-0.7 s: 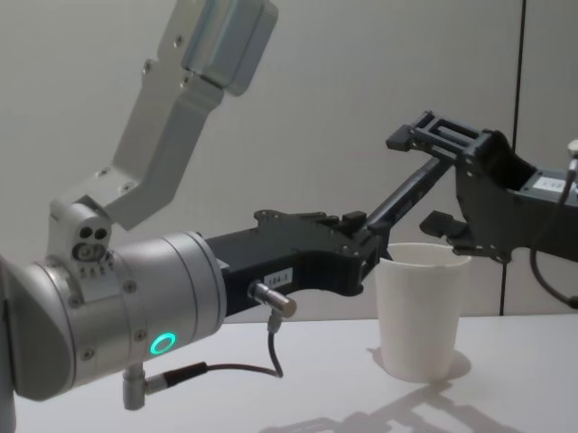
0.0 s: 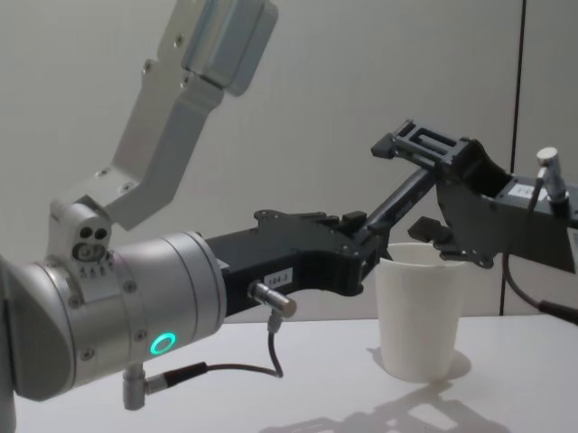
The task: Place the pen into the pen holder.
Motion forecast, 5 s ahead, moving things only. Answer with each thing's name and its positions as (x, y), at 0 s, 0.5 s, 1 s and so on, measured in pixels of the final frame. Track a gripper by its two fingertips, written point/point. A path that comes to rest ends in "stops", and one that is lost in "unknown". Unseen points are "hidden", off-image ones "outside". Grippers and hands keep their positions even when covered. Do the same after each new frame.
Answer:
black marker with red ends: (387, 213) (387, 213) (387, 213) (385, 215) (383, 218) (383, 219) (395, 213) (418, 198) (461, 164) (488, 135) (489, 124)
left gripper: (359, 221)/(382, 233) (359, 221)/(382, 233) (359, 221)/(382, 233) (359, 221)/(382, 233) (358, 221)/(384, 233) (347, 218)/(398, 238) (335, 214)/(411, 244) (328, 213)/(418, 247) stops
right gripper: (376, 151)/(413, 231) (368, 156)/(406, 235) (363, 164)/(396, 232) (368, 179)/(387, 217) (372, 188)/(384, 211) (372, 189)/(384, 211) (384, 182)/(395, 204) (407, 168)/(419, 188) (447, 135)/(461, 153) (473, 106)/(488, 120) (470, 97)/(487, 106)

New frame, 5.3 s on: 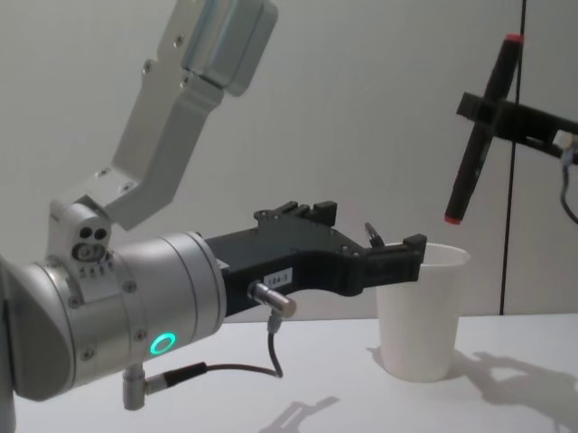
black marker with red ends: (484, 129) (468, 169) (454, 216) (441, 275) (433, 298) stops
left gripper: (328, 213)/(418, 247) (328, 213)/(418, 247) (328, 213)/(418, 247) (328, 213)/(418, 247) (328, 213)/(418, 247) (326, 212)/(416, 246) (289, 206)/(376, 237) (229, 195)/(315, 224) (205, 190)/(290, 218) stops
right gripper: (462, 105)/(480, 113) (447, 142)/(461, 152) (428, 169)/(450, 174) (407, 180)/(452, 173) (401, 179)/(463, 167) (411, 169)/(482, 159) (432, 179)/(507, 169) (461, 205)/(540, 193) (481, 222)/(561, 209) (492, 231)/(572, 218) (499, 236)/(576, 224)

